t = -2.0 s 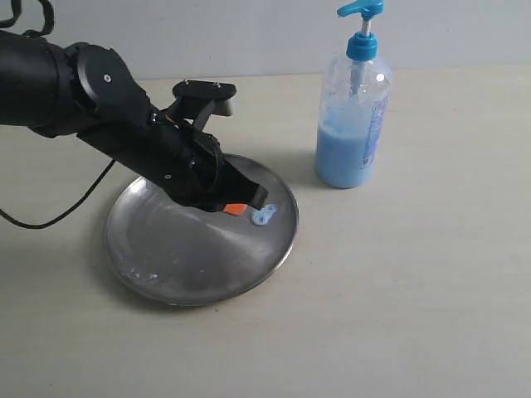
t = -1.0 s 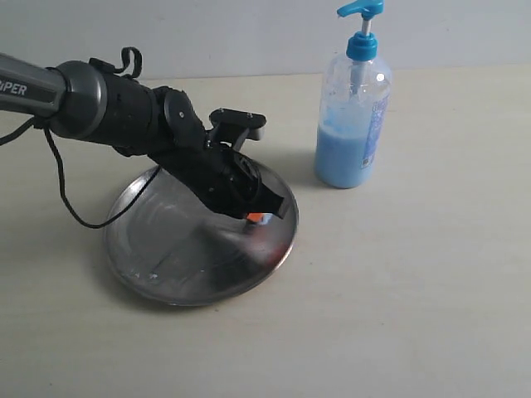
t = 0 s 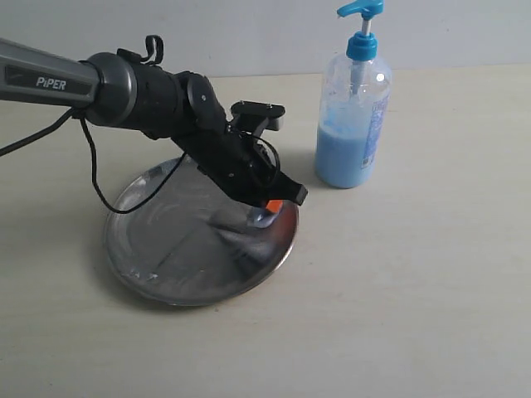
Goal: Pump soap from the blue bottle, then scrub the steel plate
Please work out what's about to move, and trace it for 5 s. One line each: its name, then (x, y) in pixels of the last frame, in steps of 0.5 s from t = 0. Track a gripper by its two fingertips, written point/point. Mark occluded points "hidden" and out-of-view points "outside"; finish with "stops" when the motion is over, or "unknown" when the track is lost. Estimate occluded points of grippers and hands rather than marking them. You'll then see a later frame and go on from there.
robot's left gripper: (284, 210)/(284, 210) (260, 202)/(261, 202) (278, 225)/(278, 225) (278, 203)/(279, 204) (260, 210)/(261, 210) (279, 221)/(280, 221) (283, 213)/(283, 213) (263, 203)/(263, 204) (260, 219)/(260, 219) (287, 227)/(288, 227) (284, 205)/(284, 205)

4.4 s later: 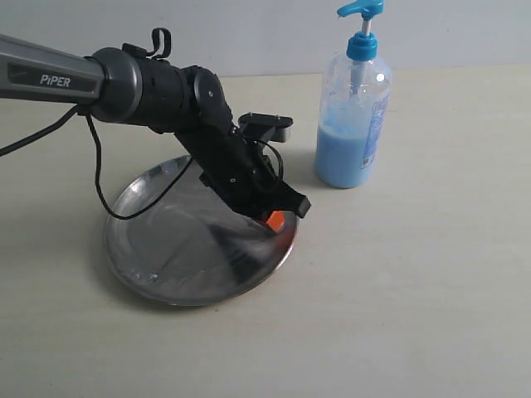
robot's left gripper: (286, 229)/(286, 230) (288, 208)/(289, 208) (260, 202)/(261, 202) (263, 226)/(263, 226) (281, 213)/(281, 213) (265, 215)/(266, 215) (294, 228)/(294, 229) (281, 205)/(281, 205) (253, 209)/(253, 209) (279, 230)/(279, 230) (282, 214)/(283, 215)

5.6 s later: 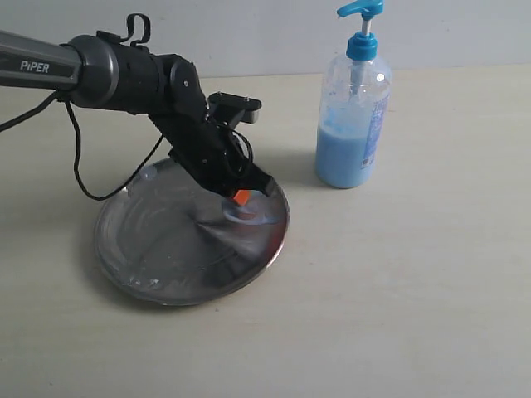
robot's left gripper: (249, 204)/(249, 205) (238, 217)/(238, 217) (226, 103)/(227, 103) (169, 87)/(169, 87) (80, 69)/(81, 69) outside outside outside outside outside outside

